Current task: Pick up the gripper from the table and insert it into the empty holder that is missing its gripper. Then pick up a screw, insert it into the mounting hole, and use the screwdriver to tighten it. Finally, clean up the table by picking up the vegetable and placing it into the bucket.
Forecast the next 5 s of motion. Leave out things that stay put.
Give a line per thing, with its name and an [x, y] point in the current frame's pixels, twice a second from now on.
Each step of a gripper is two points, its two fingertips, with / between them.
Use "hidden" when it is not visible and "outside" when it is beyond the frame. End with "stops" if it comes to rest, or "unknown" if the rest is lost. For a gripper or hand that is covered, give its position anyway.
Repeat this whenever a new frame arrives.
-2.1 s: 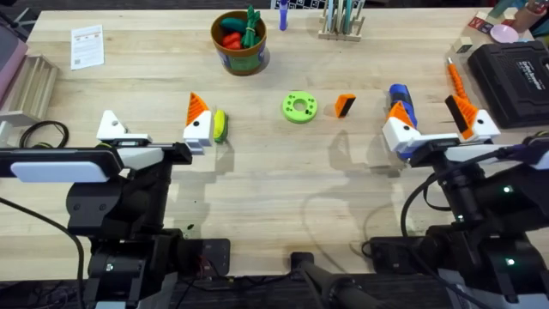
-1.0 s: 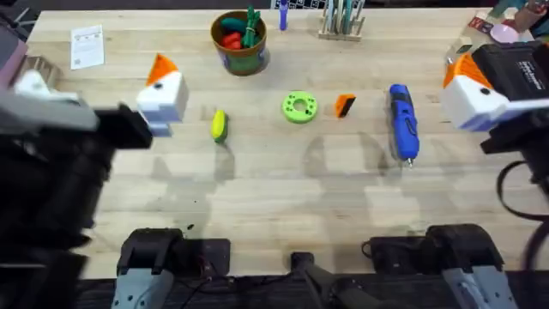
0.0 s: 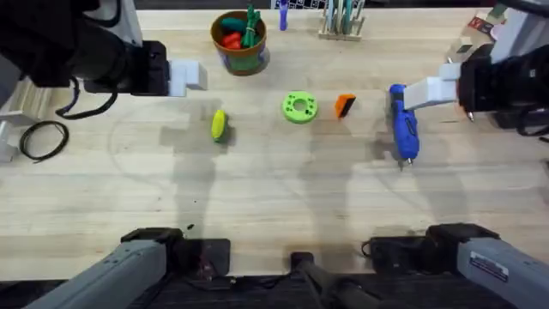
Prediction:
yellow and green toy corn: [220, 126] [220, 126] [220, 126] [219, 127] [201, 127] stops
left gripper: [110, 84]/[200, 81] [151, 101]/[226, 106] [170, 114]/[235, 124] [170, 121]/[228, 130] [194, 118]/[208, 130] [194, 104]/[208, 113] [160, 58]/[180, 61] [112, 62]/[185, 60] [64, 65]/[190, 58] [34, 146]/[178, 144] [9, 96]/[158, 88]

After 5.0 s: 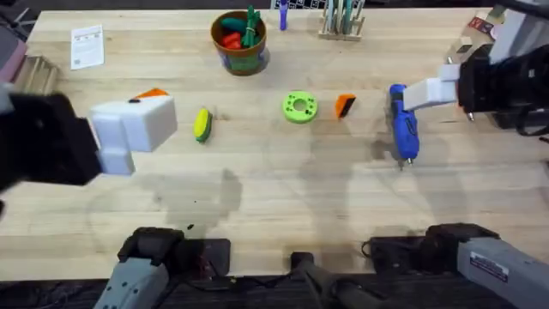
left gripper: [9, 96]/[158, 88] [74, 89]/[191, 82] [139, 92]/[229, 102] [200, 108]/[270, 150] [223, 122]/[282, 177] [229, 126]/[284, 185] stops
right gripper: [410, 105]/[463, 107] [410, 105]/[463, 107] [410, 105]/[463, 107] [410, 105]/[463, 107] [410, 105]/[463, 107] [410, 105]/[463, 107] [410, 105]/[463, 107] [410, 105]/[463, 107] [410, 105]/[463, 107] [409, 104]/[462, 107] [392, 102]/[444, 102]

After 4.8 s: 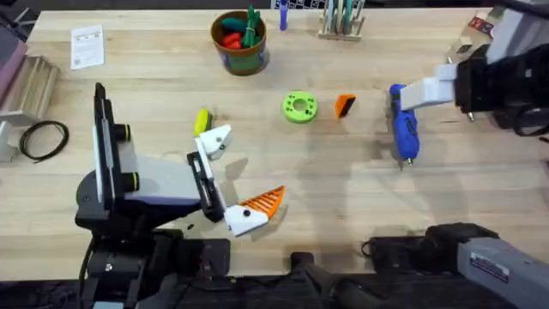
orange gripper finger with black pad: [345, 106] [345, 106] [345, 106] [345, 106] [345, 106] [345, 106] [345, 106] [345, 106] [343, 106] [346, 86] [353, 54]
right gripper: [407, 104]/[460, 106] [370, 100]/[421, 96] [355, 101]/[403, 96] [341, 102]/[385, 95] [332, 102]/[373, 96] [332, 103]/[371, 97] [331, 104]/[368, 97] [334, 105]/[362, 99] [340, 104]/[353, 101] [347, 83]/[356, 83] [354, 49]/[365, 52]

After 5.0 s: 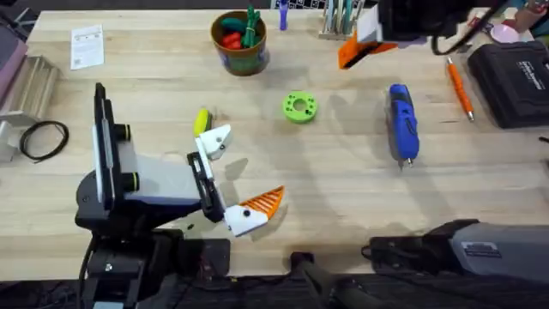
orange gripper finger with black pad: [353, 54] [354, 63] [317, 58] [284, 41] [276, 97] [269, 125] [260, 138] [253, 144] [247, 149] [245, 144] [240, 144]
right gripper: [354, 49]/[365, 52] [357, 57]/[365, 64] [319, 55]/[324, 64] [294, 43]/[299, 55] [289, 92]/[292, 104] [284, 118]/[288, 128] [276, 129]/[279, 140] [268, 135]/[272, 145] [262, 139]/[265, 149] [259, 135]/[262, 145] [254, 135]/[258, 146]

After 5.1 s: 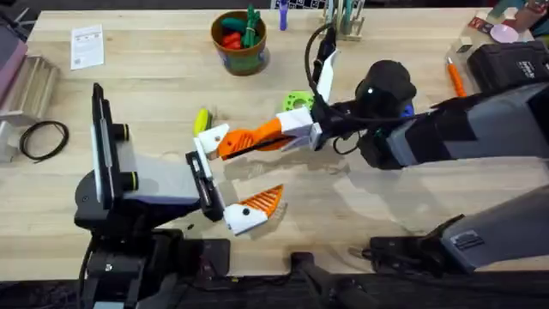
orange gripper finger with black pad: [239, 144] [232, 144] [228, 142] [227, 142] [226, 141] [225, 140] [226, 140] [231, 142] stops
left gripper: [227, 124]/[283, 184] [227, 124]/[283, 184] [226, 124]/[282, 182] [226, 123]/[282, 181] [225, 122]/[282, 181] [224, 122]/[282, 180] [231, 125]/[282, 180] [260, 136]/[283, 184] stops
right gripper: [253, 136]/[256, 146] [246, 136]/[250, 146] [242, 135]/[245, 145] [240, 133]/[244, 143] [239, 131]/[243, 142] [238, 130]/[242, 140] [237, 128]/[243, 139] [237, 117]/[248, 132] [262, 90]/[272, 108] [300, 75]/[326, 83] [313, 85]/[353, 80]

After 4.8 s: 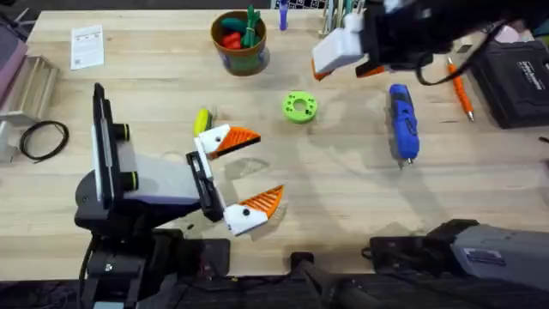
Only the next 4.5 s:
right gripper: [317, 80]/[358, 76] [307, 92]/[346, 87] [297, 104]/[335, 98] [289, 115]/[325, 108] [291, 117]/[318, 111] [295, 117]/[314, 112] [299, 115]/[309, 114] [301, 114]/[306, 114] [303, 111]/[308, 111] [312, 95]/[318, 95]

